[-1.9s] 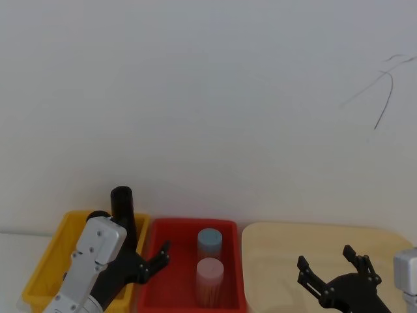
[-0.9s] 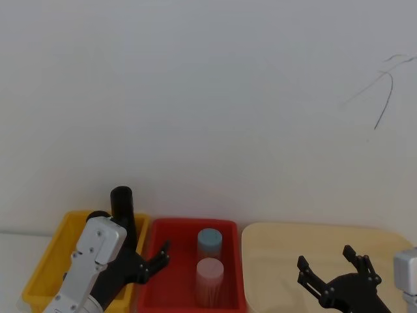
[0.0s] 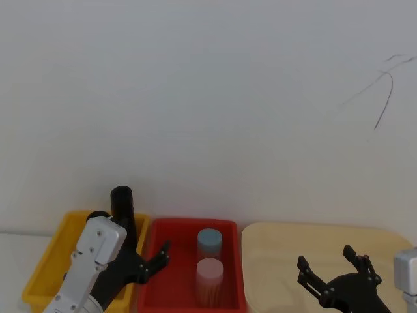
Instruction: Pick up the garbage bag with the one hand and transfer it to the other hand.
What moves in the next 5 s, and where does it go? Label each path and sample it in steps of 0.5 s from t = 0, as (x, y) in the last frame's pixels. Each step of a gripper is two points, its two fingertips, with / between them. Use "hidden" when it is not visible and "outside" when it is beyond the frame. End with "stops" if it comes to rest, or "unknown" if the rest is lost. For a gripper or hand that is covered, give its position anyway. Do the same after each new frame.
left gripper: (121, 226)/(167, 243) (121, 226)/(167, 243) (114, 225)/(160, 243) (85, 226)/(129, 248) (75, 228)/(117, 250) (71, 229)/(112, 250) (67, 230)/(107, 251) (82, 230)/(119, 250) (96, 232)/(127, 249) (110, 237)/(121, 247) (113, 234)/(124, 243)

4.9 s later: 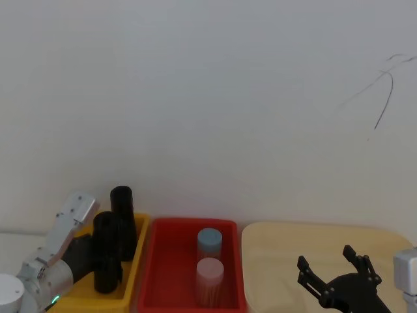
black garbage bag roll: (107, 252) (118, 230) (131, 209) (162, 199) (194, 206) (208, 211) (212, 212) stops
left gripper: (111, 238)/(122, 247) (120, 216)/(132, 225) (133, 193)/(145, 203) (165, 181)/(176, 193) (199, 186)/(208, 200) (215, 190)/(223, 204) (220, 191)/(227, 206) stops
right gripper: (301, 259)/(347, 248) (301, 259)/(347, 248) (301, 259)/(347, 248) (301, 259)/(347, 248) (301, 259)/(347, 248) (298, 260)/(343, 248) (284, 264)/(326, 248) (265, 265)/(302, 244) (249, 262)/(283, 238) (230, 259)/(261, 234) (214, 257)/(245, 229)

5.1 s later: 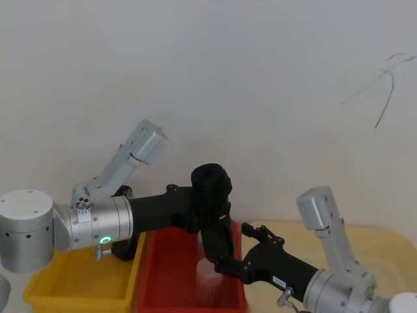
black garbage bag roll: (214, 213) (214, 213) (214, 213) (214, 213) (214, 213) (217, 215) (225, 219) (239, 218) (260, 216) (292, 212) (327, 217)
left gripper: (222, 192)/(229, 207) (222, 192)/(229, 207) (222, 192)/(229, 207) (222, 192)/(229, 207) (222, 192)/(229, 207) (218, 191)/(231, 210) (210, 188)/(235, 218) (210, 188)/(235, 218) (211, 189)/(235, 217) (194, 183)/(218, 209) (166, 172)/(194, 195)
right gripper: (211, 256)/(242, 228) (204, 251)/(234, 226) (199, 247)/(227, 224) (199, 242)/(221, 224) (201, 239)/(215, 225) (201, 239)/(216, 225) (202, 240)/(219, 226) (218, 239)/(236, 226) (238, 233)/(257, 221) (269, 226)/(290, 216) (304, 230)/(326, 221)

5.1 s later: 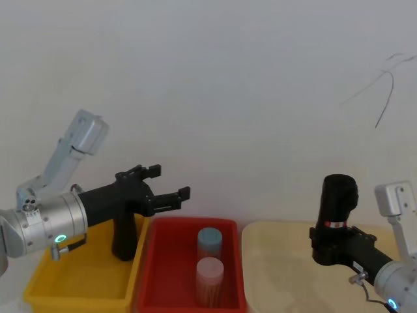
black garbage bag roll: (334, 219) (346, 237) (349, 253) (351, 268) (352, 277) stops
left gripper: (160, 170)/(189, 192) (127, 161)/(161, 181) (105, 158)/(142, 175) (85, 155)/(126, 171) (73, 153)/(115, 168) stops
right gripper: (311, 231)/(333, 223) (326, 240)/(355, 233) (329, 243)/(363, 236) (329, 245)/(367, 237) (328, 236)/(369, 227) (324, 212)/(367, 200) (298, 208)/(338, 193) (256, 228)/(291, 208) (220, 261)/(251, 236) (204, 275)/(234, 248) (201, 286)/(227, 255)

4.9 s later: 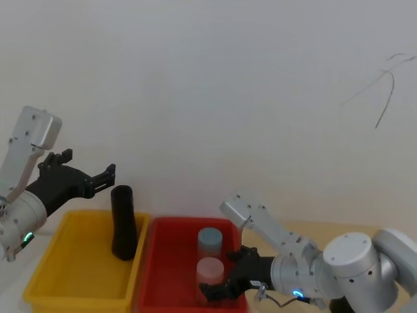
pink-lidded toothpick jar: (210, 282) (210, 282) (210, 282) (210, 282) (210, 282) (208, 283) (206, 284) (205, 283) (207, 274) (216, 248) (240, 217)
right gripper: (201, 286)/(227, 255) (201, 284)/(226, 254) (201, 282)/(227, 252) (198, 283)/(222, 253) (196, 287)/(219, 256) (195, 288)/(216, 260) (195, 288)/(213, 263) (195, 286)/(211, 264) (196, 275)/(213, 255) (206, 247)/(224, 231) (230, 216)/(248, 203)

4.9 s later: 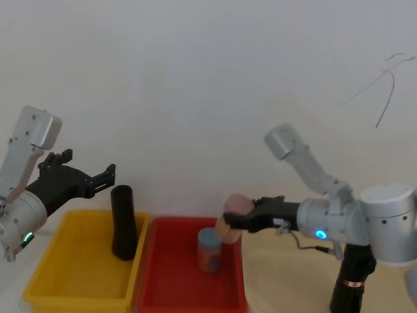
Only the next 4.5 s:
pink-lidded toothpick jar: (234, 218) (262, 213) (281, 220) (279, 257) (273, 296) (274, 307) stops
left gripper: (70, 153)/(113, 167) (70, 153)/(113, 167) (70, 153)/(113, 167) (70, 153)/(113, 167) (71, 152)/(114, 167) (75, 151)/(118, 166) (86, 149)/(127, 166) (97, 150)/(136, 167) (104, 151)/(143, 168) (106, 151)/(143, 168)
right gripper: (224, 217)/(242, 203) (253, 212)/(272, 199) (272, 219)/(292, 208) (275, 238)/(300, 226) (276, 243)/(310, 230) (280, 236)/(314, 223) (286, 223)/(322, 210) (290, 216)/(328, 201) (292, 212)/(332, 196) (292, 211)/(332, 195)

